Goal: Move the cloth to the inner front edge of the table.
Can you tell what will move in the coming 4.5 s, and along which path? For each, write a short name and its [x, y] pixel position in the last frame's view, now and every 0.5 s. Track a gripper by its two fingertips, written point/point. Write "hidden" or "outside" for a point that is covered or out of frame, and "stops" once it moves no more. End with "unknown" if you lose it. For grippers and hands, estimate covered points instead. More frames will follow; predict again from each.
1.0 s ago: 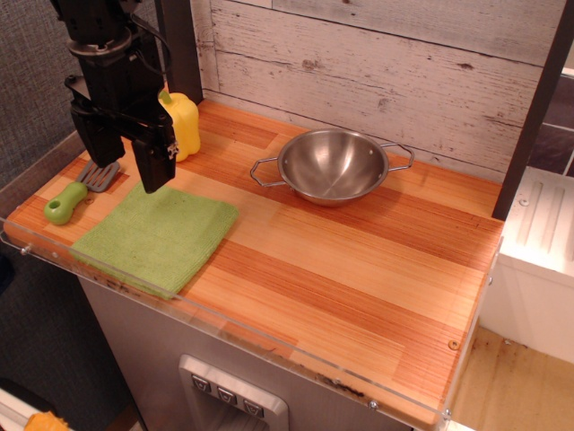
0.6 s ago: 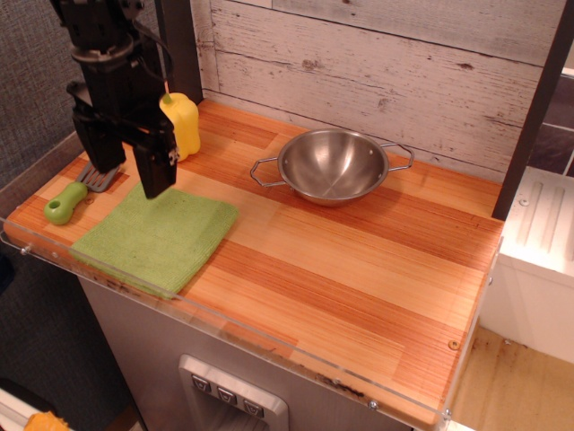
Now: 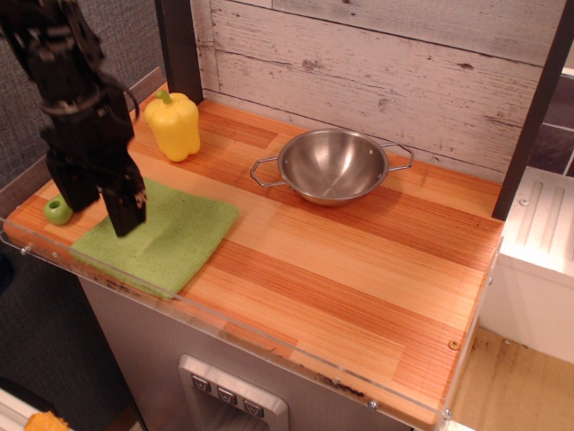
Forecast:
green cloth: [155, 237] [163, 239] [171, 242] [171, 242] [205, 244] [288, 255] [361, 291] [377, 310] [376, 330] [376, 330]
black robot gripper: [81, 207]/[127, 232] [109, 219]/[156, 245] [131, 227]/[174, 257] [131, 227]/[174, 258] [164, 231]/[211, 259] [244, 248]/[300, 267] [310, 283]/[371, 311] [325, 294]/[390, 321] [321, 268]/[391, 299] [230, 205]/[298, 241]

